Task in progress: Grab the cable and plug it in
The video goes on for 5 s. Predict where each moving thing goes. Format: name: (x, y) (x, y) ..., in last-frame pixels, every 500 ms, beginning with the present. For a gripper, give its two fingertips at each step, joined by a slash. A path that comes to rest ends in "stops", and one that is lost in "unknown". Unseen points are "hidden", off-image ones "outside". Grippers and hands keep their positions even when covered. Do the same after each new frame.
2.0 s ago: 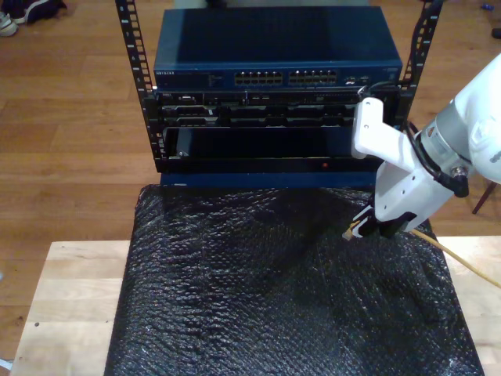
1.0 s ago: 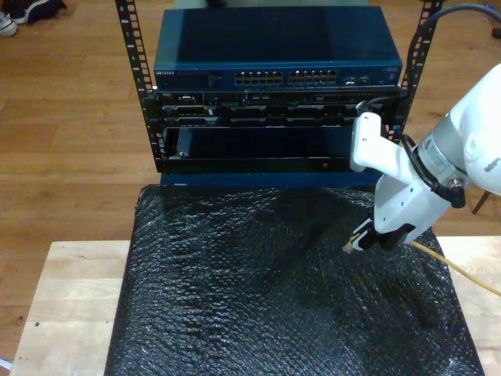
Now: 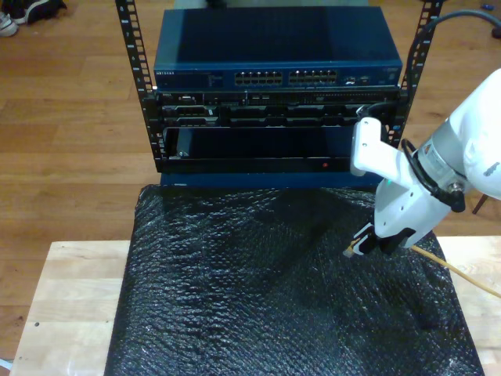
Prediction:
yellow ethernet cable: (427, 255) (427, 252) (426, 249) (426, 241) (425, 237) (423, 248) (422, 258) (421, 262) (420, 262) (420, 259) (420, 245)
robot's right gripper: (366, 250)/(366, 245) (366, 250)/(366, 244) (363, 241)/(364, 236) (362, 240)/(363, 235) (356, 219)/(357, 214) (355, 244)/(356, 239) (357, 256)/(357, 251) (354, 253)/(354, 248) (353, 251)/(353, 245) (353, 245)/(353, 240) (350, 211)/(351, 205)

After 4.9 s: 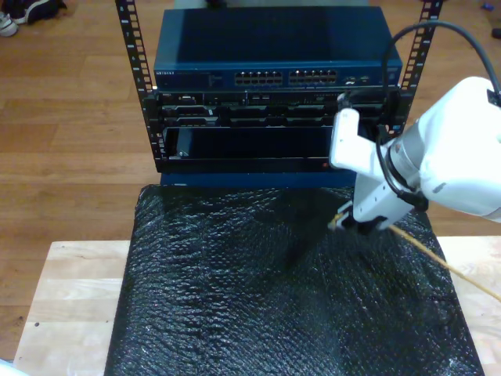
yellow ethernet cable: (420, 248) (420, 233) (425, 226) (431, 219) (438, 226) (437, 226) (432, 222) (429, 219) (429, 217) (429, 215) (434, 215)
robot's right gripper: (349, 221)/(350, 216) (333, 166)/(334, 161) (309, 134)/(310, 128) (327, 111)/(328, 104) (333, 122)/(334, 116) (323, 118)/(323, 111) (314, 106)/(314, 100) (317, 100)/(317, 94) (329, 98)/(330, 92) (340, 91)/(341, 86) (356, 94)/(357, 89)

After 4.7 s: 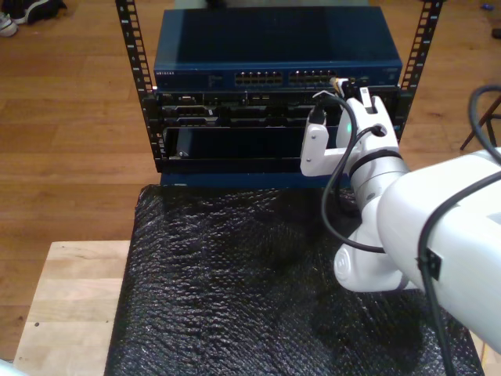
yellow ethernet cable: (432, 215) (434, 215) (431, 219) (429, 215) (430, 216) (428, 217) (424, 214) stops
robot's right gripper: (348, 93)/(349, 88) (356, 93)/(357, 89) (350, 97)/(351, 92) (347, 91)/(348, 87) (349, 93)/(350, 89) (341, 93)/(343, 89) (339, 91)/(340, 87) (341, 89)/(343, 85) (339, 88)/(340, 84) (343, 88)/(344, 83) (344, 89)/(345, 84)

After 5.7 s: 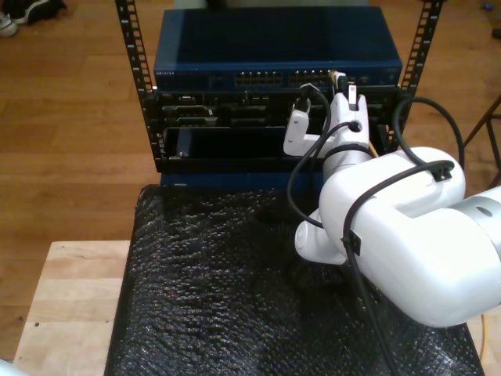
robot's right gripper: (343, 85)/(344, 81) (339, 88)/(341, 83) (336, 81)/(337, 77) (334, 87)/(337, 78) (327, 105)/(331, 86) (329, 122)/(333, 88) (374, 128)/(370, 86) (448, 170)/(427, 127) outside outside outside

